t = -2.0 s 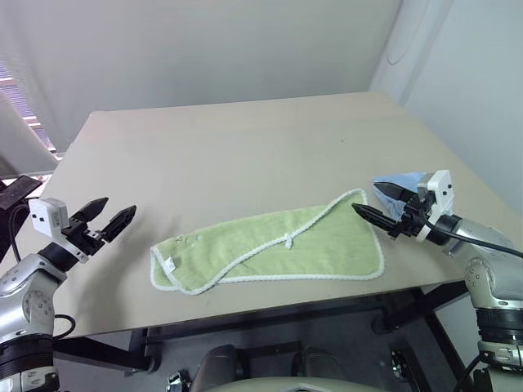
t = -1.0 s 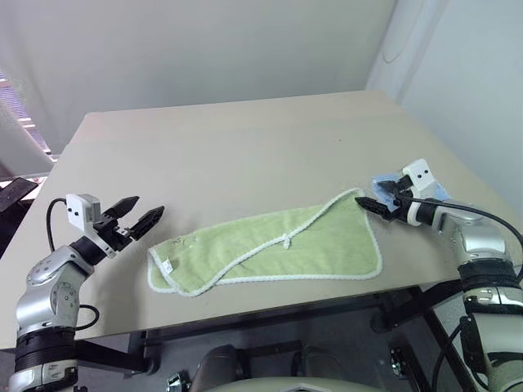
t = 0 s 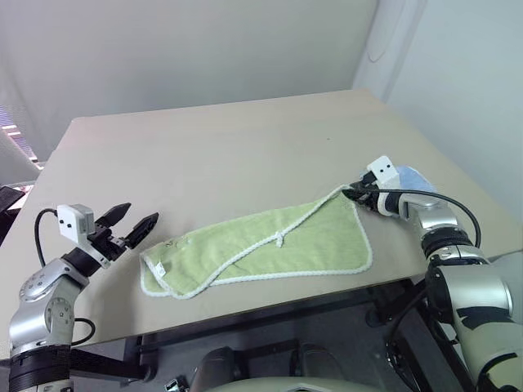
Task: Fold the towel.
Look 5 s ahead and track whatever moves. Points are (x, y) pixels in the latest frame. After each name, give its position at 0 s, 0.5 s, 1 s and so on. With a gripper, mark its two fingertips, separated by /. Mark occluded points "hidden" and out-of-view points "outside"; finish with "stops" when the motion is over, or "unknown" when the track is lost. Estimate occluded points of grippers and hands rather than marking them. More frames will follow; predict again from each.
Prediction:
green towel with white trim: (264, 244) (268, 235) (268, 226) (268, 227) (268, 227) (268, 227) (268, 228) (267, 226) (253, 218) (249, 138) (248, 165)
left gripper: (131, 203)/(159, 213) (150, 226)/(172, 247) (192, 262)/(203, 298) (201, 276)/(206, 304) (204, 284)/(204, 287) (203, 283)/(203, 290) (201, 283)/(203, 293) (190, 280)/(193, 284) (154, 192)/(156, 194) (148, 105)/(150, 106) (145, 166)/(148, 168)
right gripper: (348, 185)/(342, 191) (344, 158)/(341, 162) (344, 145)/(341, 148) (346, 148)/(344, 151) (348, 147)/(346, 151) (349, 150)/(347, 153) (350, 152)/(347, 155) (351, 152)/(349, 155) (354, 144)/(351, 146) (365, 94)/(364, 97) (345, 134)/(342, 137)

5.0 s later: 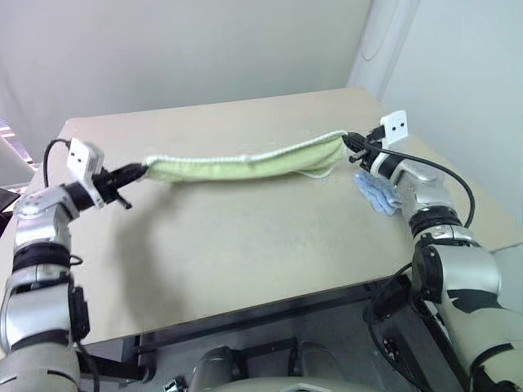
green towel with white trim: (248, 165) (241, 209) (240, 235) (239, 241) (239, 234) (236, 229) (236, 229) (236, 229) (235, 229) (233, 228) (241, 228)
left gripper: (145, 166)/(148, 168) (126, 226)/(127, 229) (116, 271)/(118, 274) (124, 254)/(126, 256) (143, 227)/(144, 228) (145, 220)/(156, 226) (125, 204)/(149, 214) (169, 216)/(186, 240) (187, 237)/(201, 266) (195, 238)/(209, 268) (198, 232)/(212, 261)
right gripper: (345, 134)/(342, 137) (355, 194)/(352, 198) (365, 225)/(362, 229) (358, 217)/(354, 219) (343, 203)/(339, 206) (335, 196)/(330, 199) (334, 174)/(338, 180) (362, 200)/(362, 218) (334, 215)/(338, 233) (329, 206)/(333, 222) (333, 209)/(335, 213)

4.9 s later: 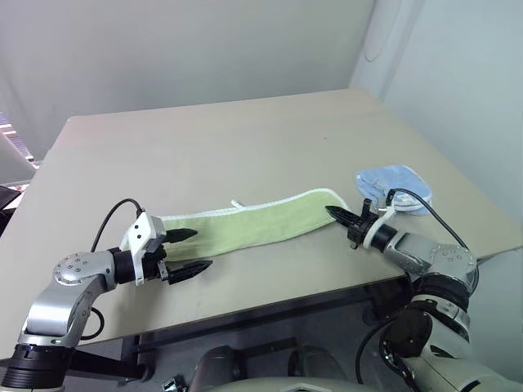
green towel with white trim: (235, 227) (267, 233) (292, 239) (271, 238) (255, 239) stops
left gripper: (198, 232)/(212, 261) (198, 232)/(212, 261) (196, 233)/(210, 262) (191, 242)/(203, 270) (190, 246)/(203, 274) (188, 244)/(202, 273) (227, 193)/(233, 207) (272, 228)/(274, 233) (270, 247)/(273, 249) (222, 238)/(231, 241) (174, 230)/(188, 234)
right gripper: (325, 207)/(328, 211) (363, 220)/(365, 224) (385, 224)/(387, 228) (336, 224)/(338, 226) (288, 238)/(290, 241) (273, 247)/(275, 250) (326, 185)/(317, 194) (309, 213)/(305, 217) (299, 225)/(298, 228) (294, 215)/(293, 218) (289, 205)/(289, 208)

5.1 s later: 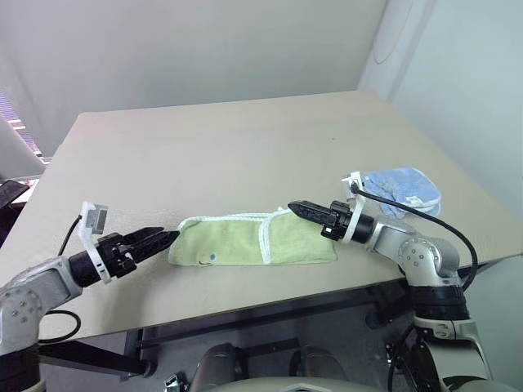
green towel with white trim: (253, 239) (253, 239) (253, 239) (259, 234) (261, 231) (261, 230) (280, 223) (291, 222) (297, 225) stops
left gripper: (164, 229)/(180, 233) (174, 240)/(173, 249) (178, 247)/(172, 266) (190, 228)/(183, 254) (199, 230)/(195, 240) (200, 229)/(198, 234) (231, 198)/(230, 201) (281, 203)/(281, 204) (315, 225)/(315, 227) (333, 234)/(334, 236) (289, 165)/(308, 189)
right gripper: (288, 203)/(288, 206) (288, 203)/(287, 205) (288, 203)/(288, 206) (295, 203)/(294, 206) (298, 201)/(297, 203) (297, 201)/(296, 203) (323, 193)/(322, 195) (356, 195)/(355, 198) (370, 206)/(369, 208) (375, 205)/(374, 207) (347, 180)/(346, 182)

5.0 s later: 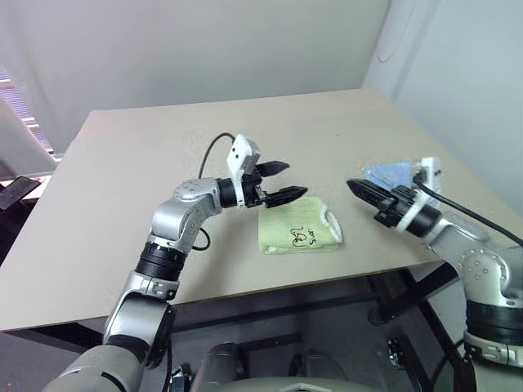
green towel with white trim: (299, 226) (301, 226) (300, 226) (297, 224) (297, 224) (300, 224) (303, 224) (316, 226) (311, 219) (243, 181) (128, 159)
left gripper: (289, 165)/(308, 189) (286, 193)/(288, 200) (292, 228)/(292, 229) (279, 210)/(284, 218) (266, 227)/(263, 229) (283, 225)/(276, 234) (292, 224)/(285, 237) (304, 227)/(299, 237) (294, 223)/(291, 226) (229, 176)/(227, 180) (132, 158)/(131, 163)
right gripper: (347, 180)/(346, 182) (308, 193)/(306, 195) (303, 222)/(302, 225) (310, 199)/(302, 205) (313, 189)/(314, 192) (325, 192)/(326, 194) (336, 195)/(337, 198) (345, 193)/(345, 195) (350, 192)/(350, 194) (344, 191)/(344, 194) (326, 191)/(326, 193)

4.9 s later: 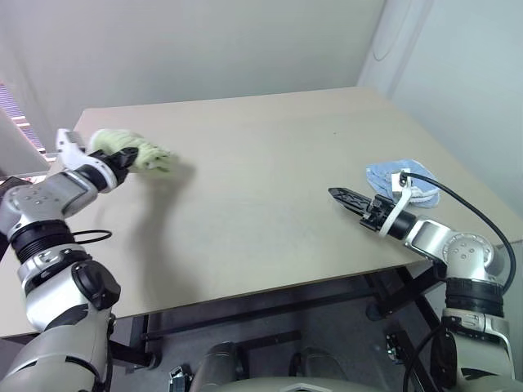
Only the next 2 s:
green towel with white trim: (131, 151) (117, 188) (113, 204) stops
left gripper: (137, 149)/(136, 154) (112, 194)/(112, 198) (115, 212)/(113, 220) (131, 215)/(127, 230) (148, 229)/(147, 236)
right gripper: (328, 189)/(329, 191) (314, 198)/(315, 200) (311, 203)/(309, 205) (321, 205)/(312, 209) (328, 203)/(315, 210)

